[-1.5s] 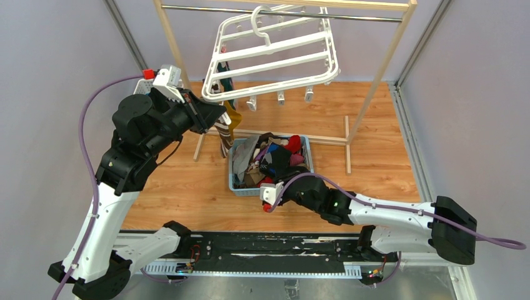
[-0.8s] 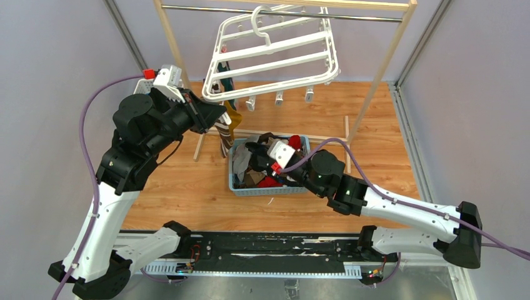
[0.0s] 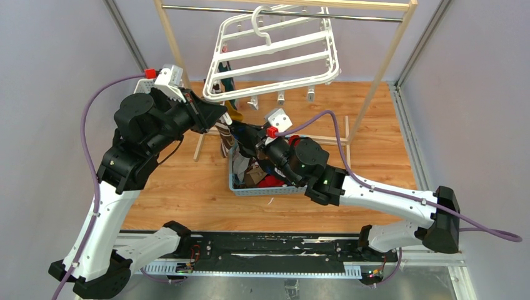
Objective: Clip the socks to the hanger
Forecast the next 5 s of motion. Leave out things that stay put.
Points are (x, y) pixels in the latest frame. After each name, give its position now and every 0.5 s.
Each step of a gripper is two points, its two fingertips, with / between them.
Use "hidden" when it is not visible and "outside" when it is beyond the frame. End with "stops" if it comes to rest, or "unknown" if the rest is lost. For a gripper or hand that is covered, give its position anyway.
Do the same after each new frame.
black sock with blue and grey patches: (251, 148) (252, 147) (253, 146) (252, 147) (249, 148) (245, 149) (243, 150) stops

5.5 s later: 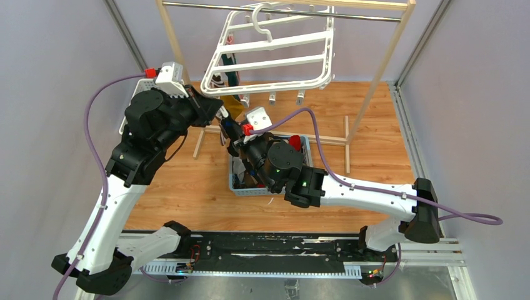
robot's right gripper: (233, 123)/(234, 123) (228, 122)/(229, 122) (233, 120)/(234, 119) (241, 115)/(242, 115) (243, 129)/(244, 128) (248, 134)/(248, 133) (250, 127)/(251, 127) (239, 128)/(239, 128) (236, 126)/(237, 126) (240, 124)/(240, 124) (242, 123)/(243, 123)

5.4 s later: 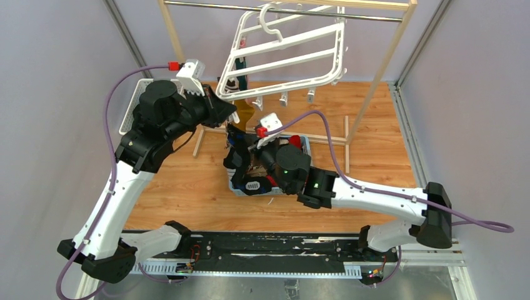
white clip hanger: (283, 52) (290, 53) (297, 54) stops
robot's left gripper: (235, 106)/(235, 106) (241, 107)/(241, 107) (242, 106)/(242, 107) (241, 106)/(242, 107) (241, 106)/(242, 107) (242, 107)/(242, 107) (241, 107)/(242, 108) (232, 108)/(245, 115) (226, 110)/(237, 115) (227, 113)/(237, 118) (228, 118)/(236, 123)
robot's right gripper: (245, 134)/(245, 134) (248, 125)/(249, 125) (250, 124)/(251, 124) (248, 125)/(249, 125) (248, 123)/(249, 122) (249, 120)/(250, 119) (246, 115)/(247, 114) (244, 115)/(245, 114) (257, 128)/(268, 121) (284, 122)/(297, 116) (262, 120)/(273, 113)

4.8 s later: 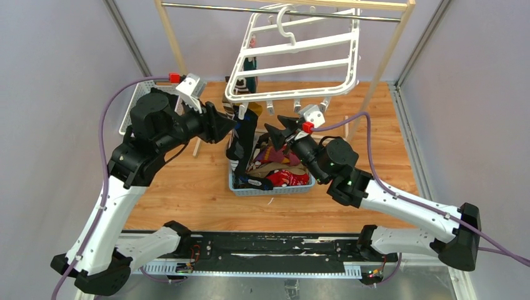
white clip hanger: (296, 55) (296, 55) (296, 55) (292, 58) (287, 63) (287, 63) (287, 63) (280, 63) (273, 63) stops
black sock with blue and grey patches: (244, 155) (244, 155) (244, 155) (242, 154) (239, 153) (238, 153) stops
robot's left gripper: (228, 117)/(237, 122) (226, 118)/(235, 123) (226, 119)/(234, 124) (229, 117)/(243, 123) (238, 107)/(251, 113) (245, 107)/(251, 110) (241, 102)/(242, 103) (229, 95)/(230, 96) (227, 103)/(228, 103) stops
robot's right gripper: (265, 122)/(276, 115) (259, 112)/(269, 106) (264, 107)/(268, 105) (247, 120)/(251, 118) (241, 117)/(245, 116) (240, 118)/(244, 116) (256, 138)/(268, 132) (279, 154)/(292, 151) (277, 150)/(288, 145) (272, 154)/(276, 151) (280, 156)/(281, 155)

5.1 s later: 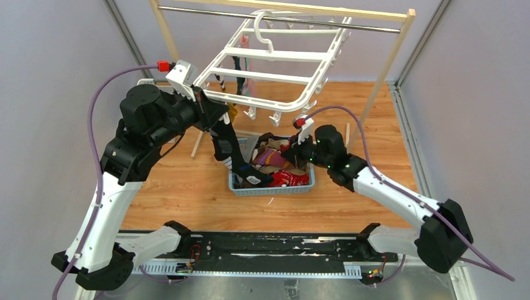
purple striped sock: (275, 158) (281, 173) (286, 193) (287, 193) (287, 193) (287, 192) (287, 190) (265, 172) (243, 163) (245, 158) (245, 157)
robot's right gripper: (282, 153)/(282, 153) (294, 158)/(294, 158) (294, 187)/(306, 180) (285, 175)/(298, 173) (285, 175)/(294, 175) (286, 173)/(288, 173) (289, 168)/(289, 168) (263, 153)/(263, 152) (242, 141)/(242, 141) (243, 130)/(244, 129) (242, 130)/(242, 129)

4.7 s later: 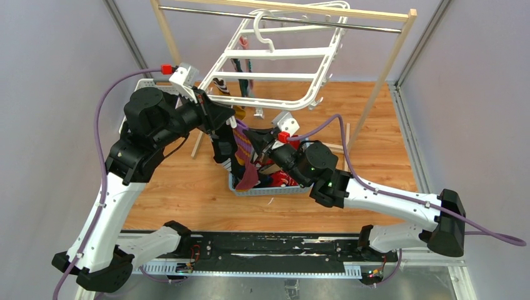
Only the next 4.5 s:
purple striped sock: (245, 157) (245, 156) (246, 157) (243, 157) (238, 156) (238, 156) (237, 157) stops
robot's right gripper: (243, 129)/(244, 129) (244, 129)/(245, 129) (244, 131)/(245, 130) (233, 136)/(234, 136) (233, 132)/(233, 131) (231, 131)/(232, 131) (231, 133)/(231, 132) (229, 135)/(230, 134) (227, 133)/(227, 132) (224, 130)/(225, 130)

